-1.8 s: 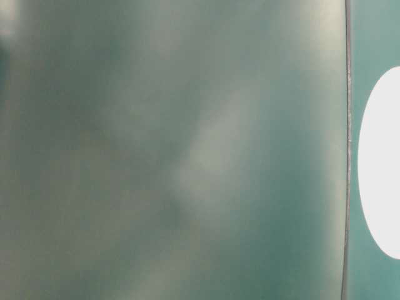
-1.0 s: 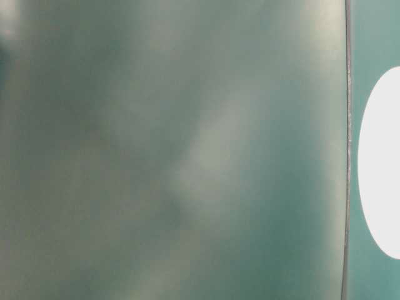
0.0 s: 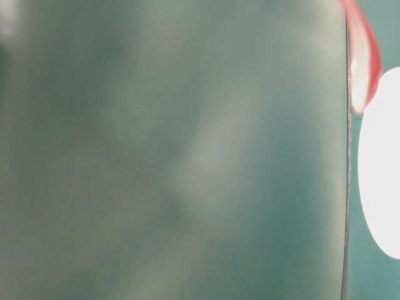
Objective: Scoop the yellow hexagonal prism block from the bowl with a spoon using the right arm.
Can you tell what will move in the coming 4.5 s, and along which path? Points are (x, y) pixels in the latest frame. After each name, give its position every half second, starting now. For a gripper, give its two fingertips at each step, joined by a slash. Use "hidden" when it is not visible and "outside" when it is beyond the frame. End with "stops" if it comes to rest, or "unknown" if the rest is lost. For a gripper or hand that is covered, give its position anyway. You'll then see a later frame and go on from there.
red plastic spoon: (362, 53) (361, 68) (359, 82) (368, 89) (383, 87) (388, 104) (381, 138) (366, 156) (346, 153) (283, 119)
yellow hexagonal block: hidden hidden hidden hidden hidden hidden hidden hidden (361, 207) (289, 166)
black robot gripper: outside outside (326, 59)/(323, 66) (348, 73)/(344, 81) (377, 77)/(373, 85) (388, 97)/(385, 103) (380, 129)/(377, 134) (363, 147)/(359, 151) (330, 126)/(326, 132) (268, 85)/(262, 90)

